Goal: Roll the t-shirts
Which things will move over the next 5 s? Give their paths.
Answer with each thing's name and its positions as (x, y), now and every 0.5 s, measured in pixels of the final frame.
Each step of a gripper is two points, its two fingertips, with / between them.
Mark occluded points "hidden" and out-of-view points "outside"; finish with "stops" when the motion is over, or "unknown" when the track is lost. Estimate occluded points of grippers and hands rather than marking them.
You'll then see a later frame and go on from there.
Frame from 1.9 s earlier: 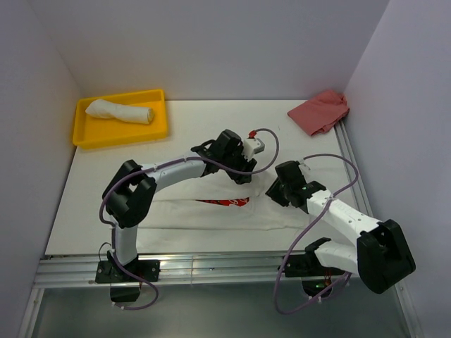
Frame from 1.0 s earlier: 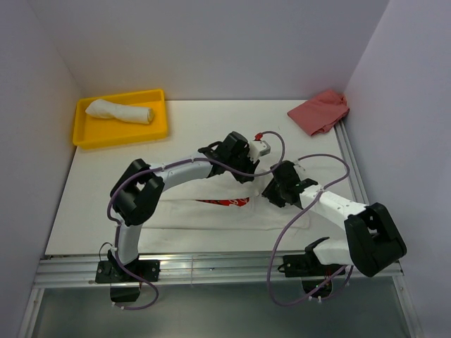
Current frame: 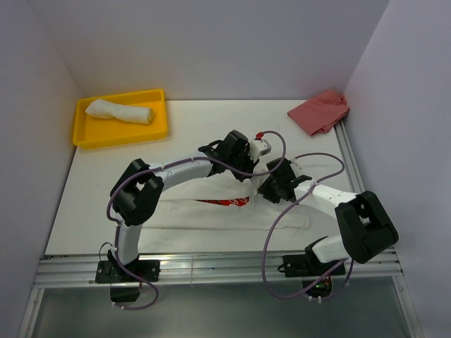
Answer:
robot's left gripper: (252, 177)/(252, 177) (252, 177)/(252, 177) (250, 180)/(250, 180) (250, 188)/(250, 188) (254, 210)/(254, 210) (251, 215)/(252, 220) (247, 203)/(249, 211) (212, 164)/(216, 167) (202, 171)/(205, 172) (200, 170)/(202, 171) (199, 159)/(205, 163)
robot's right gripper: (259, 191)/(264, 195) (263, 191)/(263, 191) (273, 189)/(273, 189) (290, 190)/(290, 190) (298, 199)/(298, 199) (297, 203)/(302, 208) (296, 194)/(304, 202) (294, 169)/(301, 176) (297, 164)/(297, 164) (302, 148)/(302, 148) (300, 170)/(304, 173)

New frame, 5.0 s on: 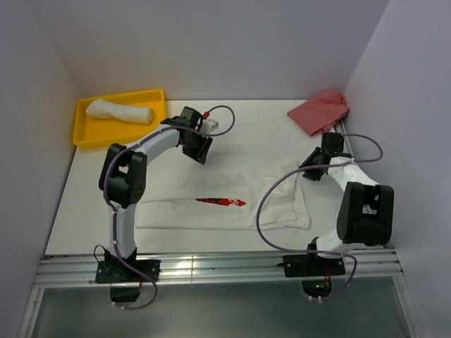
white t-shirt with red print: (224, 197) (224, 197) (224, 197) (224, 197) (224, 197) (224, 197) (224, 197) (224, 197) (225, 196) (226, 193) (228, 187)
robot's left gripper: (199, 160)/(205, 163) (192, 158)/(199, 163) (175, 167)/(182, 171) (165, 169)/(173, 173) (153, 175)/(161, 178) (146, 175)/(154, 178) (141, 175)/(150, 178) (141, 177)/(151, 179) (146, 174)/(146, 174) (146, 172)/(146, 172) (148, 167)/(148, 167)
robot's right gripper: (299, 171)/(303, 175) (292, 179)/(296, 183) (291, 176)/(295, 180) (289, 176)/(293, 180) (291, 180)/(291, 180) (300, 173)/(300, 173) (297, 170)/(302, 174) (293, 167)/(297, 170) (297, 158)/(297, 158) (299, 154)/(299, 154) (301, 150)/(302, 150)

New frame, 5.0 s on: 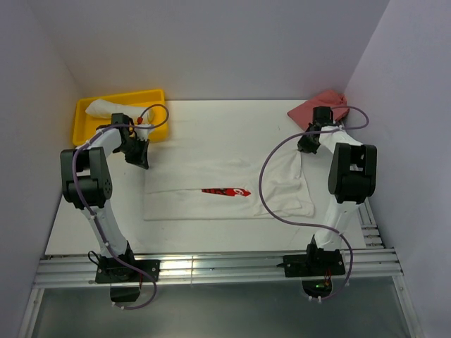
robot's left gripper: (148, 167)/(148, 167) (143, 164)/(152, 165) (138, 147)/(148, 149) (141, 148)/(150, 150) (142, 152)/(151, 154) (142, 153)/(152, 155) (142, 153)/(151, 155) (142, 154)/(152, 157) (133, 159)/(144, 160) (138, 173)/(148, 173) (142, 174)/(151, 173)
robot's right gripper: (301, 150)/(301, 150) (304, 149)/(313, 156) (302, 187)/(309, 194) (296, 203)/(303, 210) (299, 205)/(300, 206) (300, 205)/(300, 205) (299, 210)/(299, 210) (301, 212)/(301, 212) (290, 200)/(296, 205) (209, 183)/(215, 185) (142, 194)/(148, 194)

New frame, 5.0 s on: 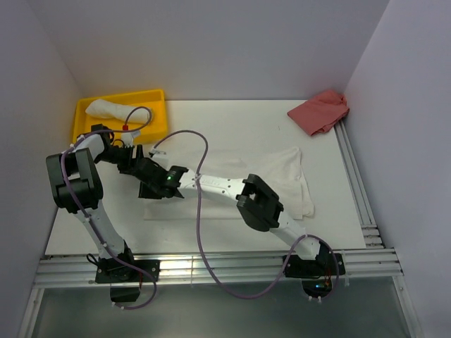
robot's left gripper: (142, 174)/(151, 173) (144, 174)/(153, 173) (145, 174)/(154, 173) (148, 175)/(153, 174) (150, 174)/(150, 174) (151, 173)/(151, 173) stops
robot's right gripper: (142, 194)/(148, 194) (143, 203)/(149, 203) (144, 213)/(150, 212) (147, 214)/(150, 214) (148, 215)/(148, 215) (151, 215)/(151, 215) (150, 211)/(150, 211) (138, 211)/(144, 211) (142, 215)/(148, 215) (147, 216)/(147, 216) (150, 214)/(150, 214)

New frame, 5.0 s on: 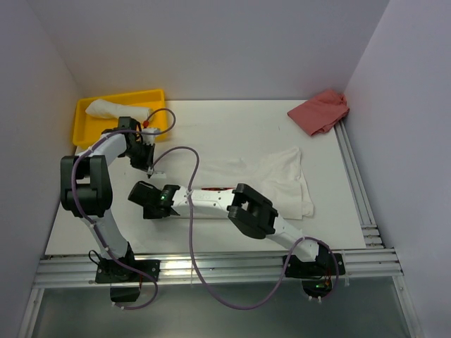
white t-shirt with red print: (230, 187) (231, 187) (232, 187) (234, 187) (238, 187) stops
robot's left gripper: (154, 172)/(154, 172) (154, 169)/(154, 169) (157, 166)/(157, 166) (162, 163)/(162, 163) (171, 164)/(171, 164) (175, 167)/(177, 168) (175, 165)/(186, 169) (175, 152)/(187, 156) (160, 157)/(169, 159) (169, 166)/(178, 166) (171, 167)/(180, 166)
robot's right gripper: (151, 214)/(151, 214) (151, 210)/(151, 210) (153, 207)/(153, 207) (156, 203)/(156, 203) (168, 205)/(168, 205) (179, 211)/(179, 211) (182, 211)/(182, 211) (182, 210)/(187, 212) (174, 197)/(181, 199) (161, 197)/(170, 198) (164, 204)/(176, 204)

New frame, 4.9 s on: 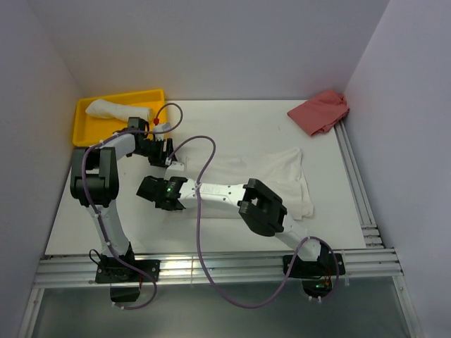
white t-shirt with red print: (240, 187) (240, 187) (238, 187) (231, 192) (232, 192) (233, 191) (233, 189) stops
robot's left gripper: (171, 167)/(180, 167) (174, 168)/(178, 167) (172, 171)/(172, 171) (159, 181)/(159, 181) (163, 180)/(163, 180) (165, 176)/(165, 176) (165, 174)/(165, 174) (167, 174)/(167, 174) (167, 174)/(167, 174) (166, 170)/(172, 173) (163, 159)/(173, 161)
robot's right gripper: (165, 202)/(176, 203) (165, 208)/(175, 209) (171, 213)/(171, 213) (165, 226)/(165, 226) (164, 226)/(166, 226) (164, 226)/(173, 226) (148, 200)/(159, 200) (157, 196)/(168, 196) (160, 198)/(168, 198) (166, 198)/(166, 198) (169, 197)/(169, 197)

